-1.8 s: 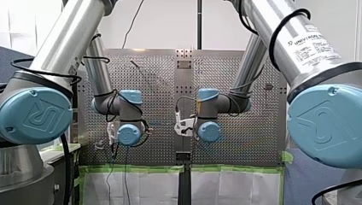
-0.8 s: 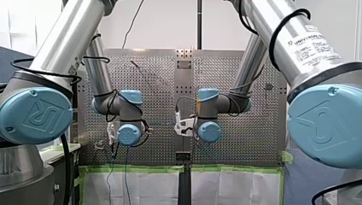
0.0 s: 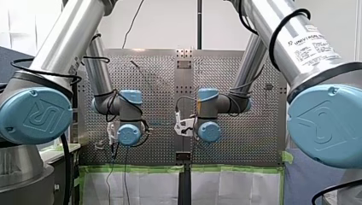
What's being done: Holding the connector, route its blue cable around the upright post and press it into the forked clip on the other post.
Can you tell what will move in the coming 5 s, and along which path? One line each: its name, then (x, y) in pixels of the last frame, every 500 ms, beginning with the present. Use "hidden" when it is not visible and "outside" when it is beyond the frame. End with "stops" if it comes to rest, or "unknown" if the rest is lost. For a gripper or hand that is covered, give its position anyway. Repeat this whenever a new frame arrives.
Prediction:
thin blue cable with connector: (132, 160) (132, 160) (132, 160) (132, 160) (132, 160) (132, 161) (132, 161) (132, 160) (132, 156) (132, 153) (133, 144)
robot's left gripper: (142, 125) (142, 125) (142, 125) (142, 125) (142, 125) (144, 125) (144, 125) (144, 125) (139, 127) (139, 116) (140, 96)
robot's right gripper: (194, 121) (194, 121) (194, 121) (194, 121) (194, 121) (195, 128) (195, 128) (195, 128) (199, 128) (196, 115) (192, 96)

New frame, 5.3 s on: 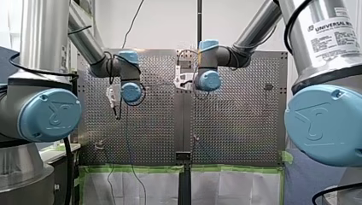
thin blue cable with connector: (134, 139) (130, 129) (129, 126) (128, 124) (125, 124) (122, 125) (126, 128) (129, 131) (129, 133) (131, 134) (133, 135)
robot's left gripper: (137, 88) (131, 71) (128, 61) (123, 53) (117, 47) (118, 56) (119, 65) (121, 69) (123, 72) (126, 79) (126, 81)
robot's right gripper: (190, 82) (189, 60) (190, 50) (186, 53) (183, 48) (181, 52) (179, 56) (178, 58) (179, 70) (180, 85) (177, 100)

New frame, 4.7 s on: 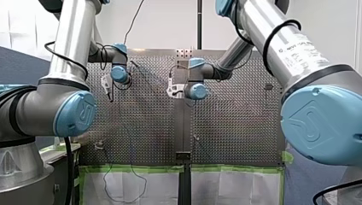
thin blue cable with connector: (131, 135) (134, 136) (135, 135) (137, 133) (141, 133) (145, 133) (147, 134) (149, 135) (150, 134) stops
robot's right gripper: (179, 91) (176, 102) (175, 123) (182, 144) (190, 159) (200, 171) (210, 185) (213, 189) (215, 183) (217, 170) (218, 156)

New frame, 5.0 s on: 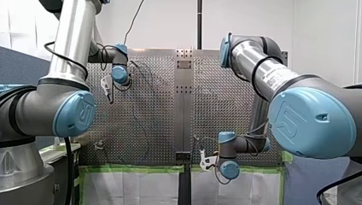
robot's left gripper: (126, 82) (126, 82) (126, 83) (127, 85) (130, 91) (127, 93) (127, 96) (128, 96) (128, 97) (127, 98) (126, 101)
robot's right gripper: (218, 156) (220, 152) (224, 162) stops

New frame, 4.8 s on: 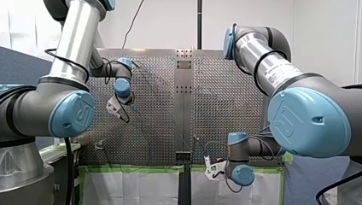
robot's left gripper: (127, 100) (125, 104) (128, 109) (130, 117) (131, 118) (135, 118) (138, 127) (139, 128) (141, 130) (143, 130) (139, 133)

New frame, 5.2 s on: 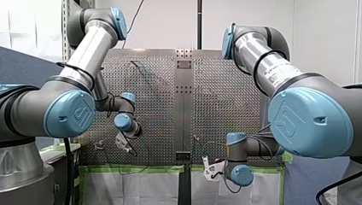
robot's left gripper: (139, 133) (136, 133) (132, 134) (127, 138) (126, 137) (127, 137) (128, 141) (127, 151) (129, 155) (133, 162) (136, 160)

